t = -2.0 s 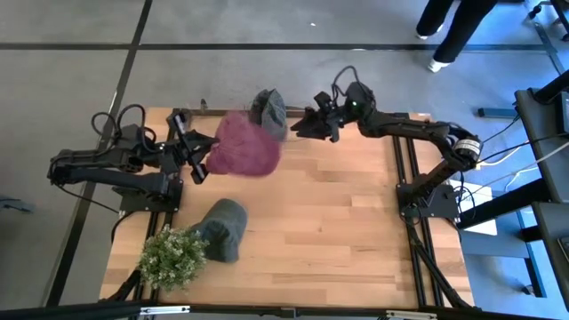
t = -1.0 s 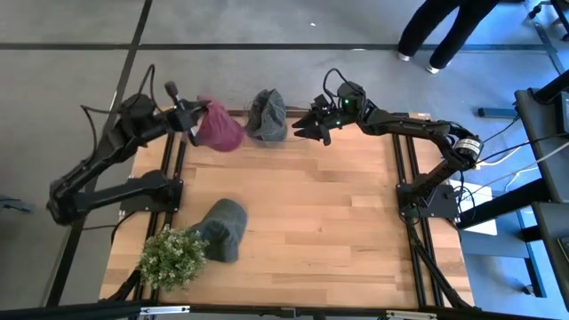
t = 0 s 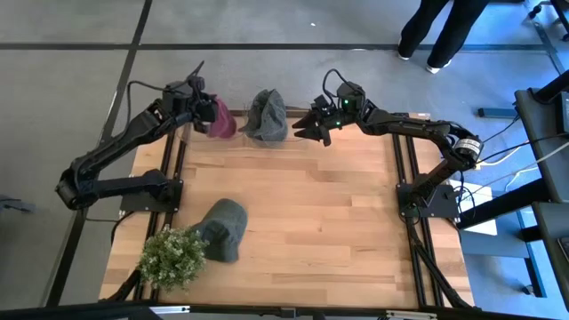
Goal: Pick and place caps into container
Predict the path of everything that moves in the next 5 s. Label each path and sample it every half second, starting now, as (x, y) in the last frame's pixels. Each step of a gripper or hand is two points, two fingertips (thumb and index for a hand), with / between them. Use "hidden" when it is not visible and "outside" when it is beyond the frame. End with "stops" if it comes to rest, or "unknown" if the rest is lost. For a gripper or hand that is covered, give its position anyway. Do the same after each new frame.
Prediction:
maroon cap: (215, 116) (206, 116) (207, 120) (200, 120) stops
human hand: outside outside (150, 308)/(133, 310) (139, 304)/(122, 307) (135, 301)/(118, 305) (129, 303)/(115, 308) outside outside outside outside outside
robot's left gripper: (215, 96)/(215, 97) (220, 103)/(219, 104) (198, 110)/(197, 111) (186, 98)/(185, 99) (189, 95)/(186, 97) (192, 89)/(186, 93) (192, 75)/(186, 80) (227, 96)/(230, 104) (203, 108)/(207, 115) (187, 98)/(190, 106) (212, 120)/(215, 127)

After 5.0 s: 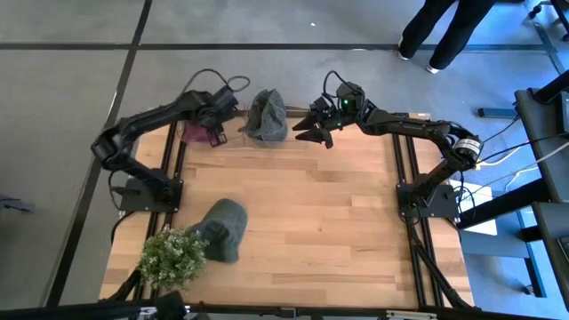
dark green cap: (220, 231) (220, 231) (220, 231) (220, 231) (220, 231) (220, 231) (220, 230) (213, 238) (211, 239) (210, 249) (204, 257)
robot's left gripper: (212, 120)/(215, 127) (191, 118)/(192, 126) (189, 113)/(191, 121) (214, 115)/(219, 122) (241, 160)/(243, 167) (234, 190)/(234, 198) (236, 197)/(236, 204) (229, 211)/(227, 217) (225, 212)/(225, 217) (224, 221)/(224, 225) (219, 230)/(215, 235)
robot's right gripper: (295, 137)/(293, 130) (295, 137)/(293, 130) (295, 137)/(293, 130) (293, 142)/(291, 134) (284, 174)/(280, 164) (281, 184)/(278, 174) (283, 195)/(280, 185) stops

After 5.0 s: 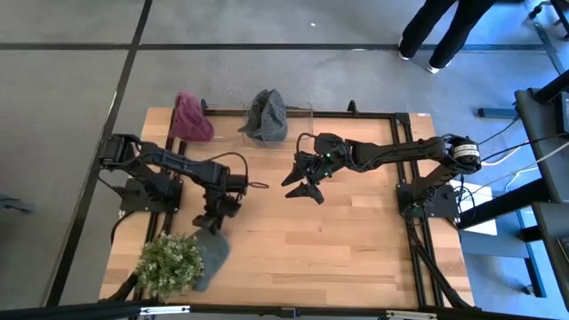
dark green cap: (204, 257) (199, 262) (198, 262) (204, 260) (206, 260) (225, 247) (250, 229) (254, 224) stops
robot's left gripper: (219, 230)/(215, 235) (214, 237)/(211, 239) (212, 238)/(212, 238) (216, 227)/(216, 227) (206, 242)/(206, 242) (217, 245)/(217, 245) (267, 216)/(267, 216) (272, 195)/(272, 195) (256, 192)/(257, 194) (232, 206)/(239, 209) (227, 221)/(235, 221)
robot's right gripper: (285, 196)/(282, 186) (285, 196)/(282, 186) (285, 192)/(282, 182) (285, 192)/(282, 182) (285, 192)/(283, 182) (285, 192)/(283, 184) (292, 188)/(292, 180) (296, 177)/(297, 168) stops

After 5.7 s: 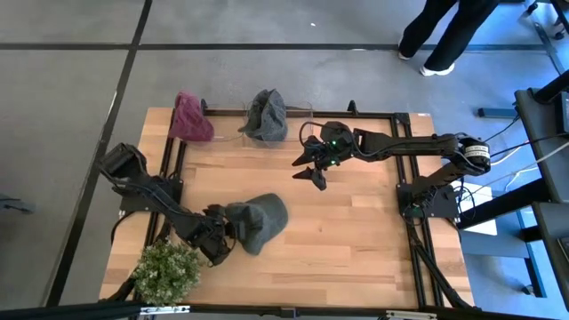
dark green cap: (256, 221) (257, 221) (256, 204) (255, 187) (264, 161) (276, 131) (284, 113) (286, 113) (288, 112) (285, 110) (279, 111)
robot's left gripper: (233, 227)/(240, 227) (237, 224)/(243, 225) (243, 217)/(244, 217) (254, 182)/(254, 182) (264, 129)/(264, 130) (292, 112)/(292, 113) (297, 100)/(297, 100) (286, 94)/(286, 94) (288, 91)/(289, 92) (289, 88)/(288, 90) (289, 96)/(288, 97)
robot's right gripper: (293, 177)/(293, 166) (293, 177)/(293, 166) (294, 180)/(293, 170) (303, 166)/(301, 155) (304, 160)/(304, 149) (317, 165)/(318, 154) (320, 166)/(321, 156) (319, 164)/(321, 154) stops

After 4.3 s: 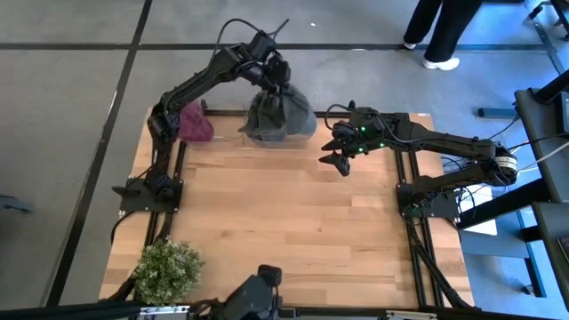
dark green cap: (290, 111) (277, 109) (280, 112) stops
human hand: outside (228, 300)/(218, 293) (244, 294)/(233, 288) (252, 295)/(242, 288) (252, 302)/(244, 294) (250, 303)/(242, 295) outside outside outside outside outside
robot's left gripper: (291, 93)/(291, 94) (286, 93)/(286, 95) (289, 102)/(289, 103) (282, 102)/(281, 103) (284, 103)/(284, 106) (283, 98)/(281, 105) (294, 116)/(292, 123) (310, 135)/(307, 142) (328, 101)/(331, 109) (311, 105)/(315, 114) (260, 110)/(265, 120)
robot's right gripper: (319, 160)/(322, 150) (319, 160)/(322, 151) (319, 160)/(322, 151) (319, 163)/(321, 153) (320, 165)/(323, 156) (320, 165)/(323, 156) (321, 166)/(324, 157) (322, 171)/(323, 160) (331, 158)/(332, 146) (352, 169)/(350, 157) (355, 169)/(353, 157)

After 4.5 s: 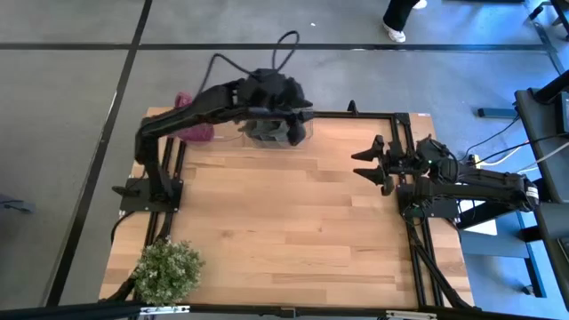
robot's left gripper: (311, 105)/(315, 114) (260, 110)/(265, 120) (239, 156)/(241, 165) (219, 163)/(219, 171) (217, 163)/(218, 172) (219, 165)/(219, 173) (223, 169)/(223, 177) stops
robot's right gripper: (352, 169)/(350, 157) (355, 169)/(353, 157) (355, 169)/(353, 157) (354, 173)/(351, 160) (354, 179)/(350, 166) (359, 182)/(355, 169) (356, 182)/(353, 170) (355, 181)/(353, 169) (357, 163)/(359, 152) stops

